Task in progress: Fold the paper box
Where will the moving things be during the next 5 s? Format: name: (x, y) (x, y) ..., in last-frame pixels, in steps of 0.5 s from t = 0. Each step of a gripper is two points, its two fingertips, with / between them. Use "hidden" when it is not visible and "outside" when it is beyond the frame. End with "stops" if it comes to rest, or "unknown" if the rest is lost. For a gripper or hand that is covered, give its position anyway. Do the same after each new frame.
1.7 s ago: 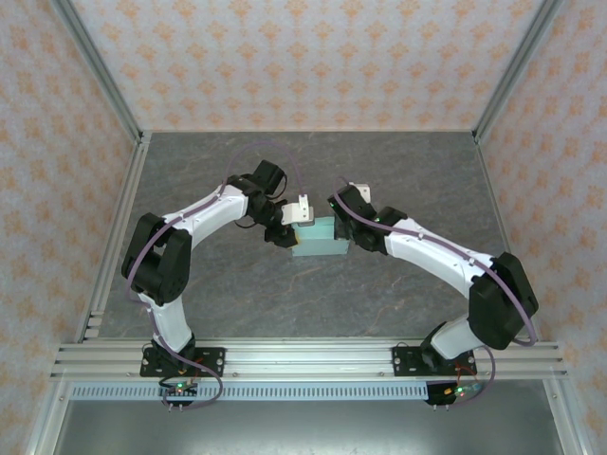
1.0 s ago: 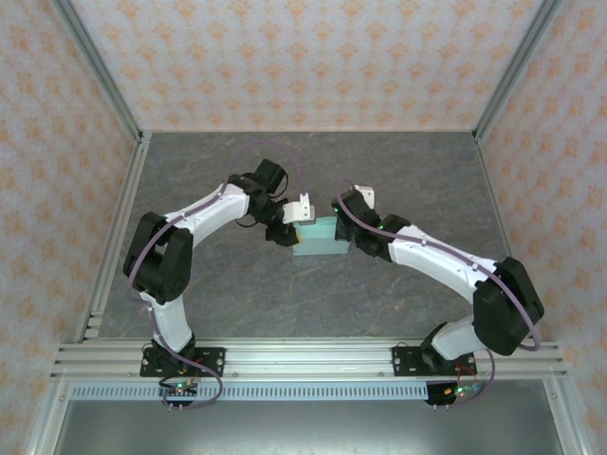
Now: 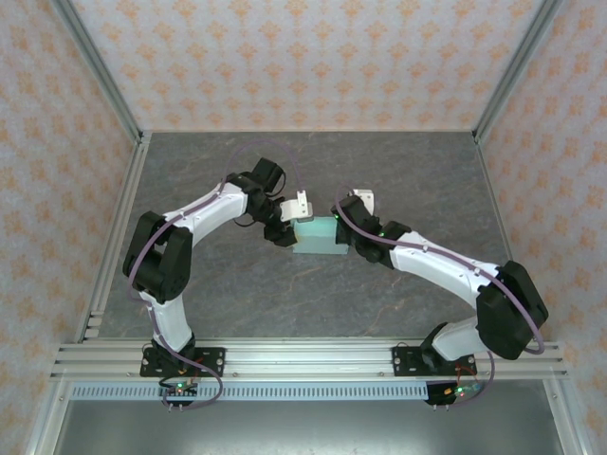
robot's left gripper: (296, 226)/(297, 241) (295, 228)/(297, 239) (295, 228)/(297, 239) (296, 228)/(298, 239) (296, 228)/(297, 238) (296, 227)/(297, 238) (296, 226)/(297, 236) (296, 224)/(298, 237) (292, 219)/(295, 237) (281, 213)/(288, 230) (288, 216)/(296, 227)

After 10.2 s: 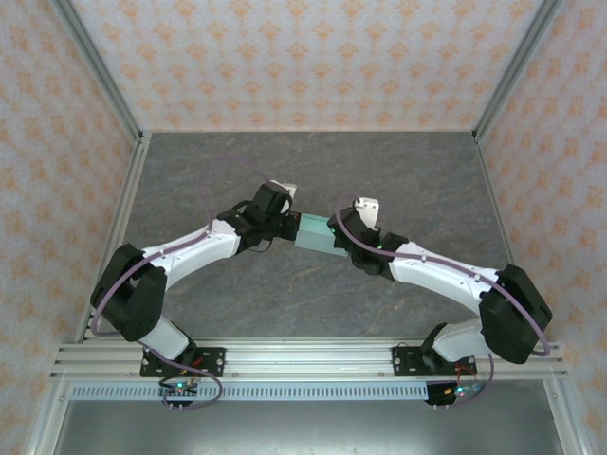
robot's left gripper: (295, 221)/(295, 221) (295, 223)/(295, 223) (295, 224)/(295, 224) (294, 227)/(294, 227) (288, 232)/(293, 233) (276, 236)/(290, 239) (290, 211)/(307, 209) (295, 218)/(306, 215) (297, 221)/(305, 218) stops
robot's right gripper: (353, 227)/(353, 227) (353, 228)/(353, 228) (353, 230)/(353, 230) (353, 232)/(353, 232) (354, 232)/(354, 232) (357, 232)/(357, 232) (356, 232)/(356, 232) (356, 232)/(356, 232) (356, 232)/(356, 232) (356, 234)/(362, 235) (352, 236)/(366, 237)

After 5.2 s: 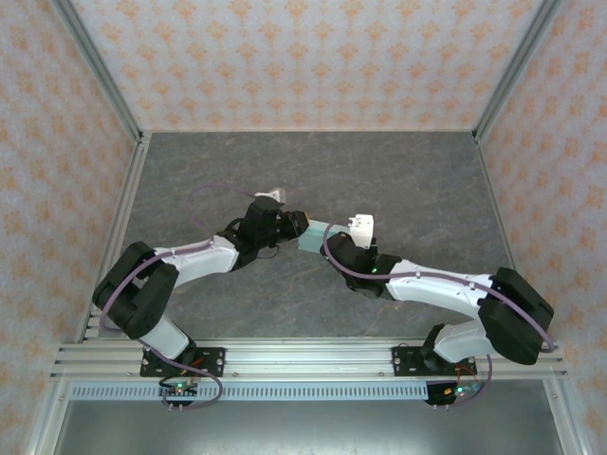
light blue paper box: (325, 239) (327, 240) (328, 241) (328, 241) (328, 240) (328, 240) (328, 240) (328, 239) (328, 242) (328, 250) (325, 255)
robot's left gripper: (299, 223)/(306, 220) (300, 224)/(308, 222) (300, 224)/(308, 222) (300, 224)/(307, 222) (300, 225)/(307, 223) (300, 225)/(306, 224) (301, 224)/(305, 223) (300, 227)/(305, 226) (293, 232)/(304, 230) (295, 244)/(306, 244) (292, 268)/(304, 268)
robot's right gripper: (346, 236)/(362, 238) (339, 238)/(362, 239) (340, 233)/(366, 236) (358, 225)/(377, 233) (356, 231)/(368, 238) (355, 231)/(362, 235) (356, 230)/(360, 232) (356, 229)/(360, 231) (354, 232)/(365, 237) (353, 240)/(362, 244) (355, 265)/(363, 267)

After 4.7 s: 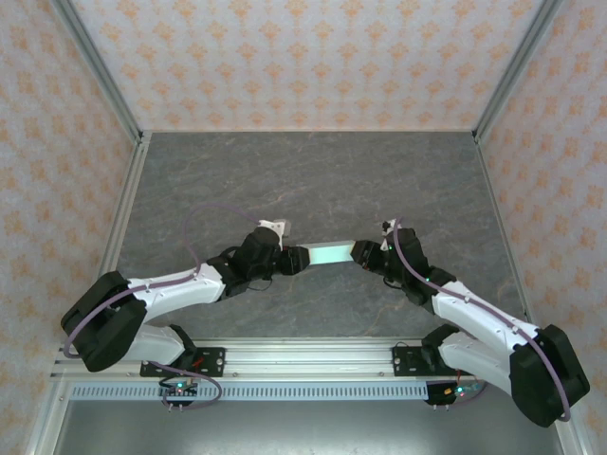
light blue paper box: (327, 253) (323, 256) (324, 255) (320, 243) (316, 214) (315, 208) stops
robot's left gripper: (297, 255)/(308, 255) (290, 267)/(302, 267) (290, 257)/(304, 256) (293, 245)/(306, 242) (287, 209)/(302, 205) (255, 191)/(280, 190) (186, 208)/(223, 202) (173, 224)/(208, 219) (186, 216)/(218, 214) stops
robot's right gripper: (354, 248)/(362, 251) (356, 265)/(366, 268) (346, 251)/(361, 255) (338, 239)/(349, 243) (328, 201)/(342, 207) (354, 179)/(380, 184) (408, 200)/(445, 208) (419, 218)/(453, 227) (407, 211)/(441, 216) (411, 206)/(442, 214) (411, 207)/(442, 214)

